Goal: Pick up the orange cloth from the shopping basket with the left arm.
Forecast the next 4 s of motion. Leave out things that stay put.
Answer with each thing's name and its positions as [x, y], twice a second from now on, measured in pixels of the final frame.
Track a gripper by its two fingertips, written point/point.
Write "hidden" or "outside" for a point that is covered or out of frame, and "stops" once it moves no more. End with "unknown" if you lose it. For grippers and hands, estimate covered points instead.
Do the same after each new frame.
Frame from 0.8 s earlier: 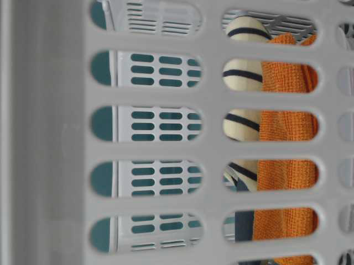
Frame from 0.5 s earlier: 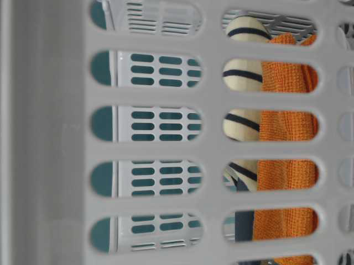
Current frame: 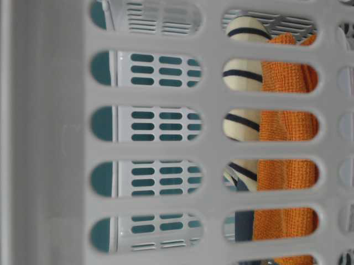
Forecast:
black robot gripper: outside outside [233, 142]/[232, 160] [310, 136]/[309, 150] [329, 136]/[329, 144] outside outside outside outside

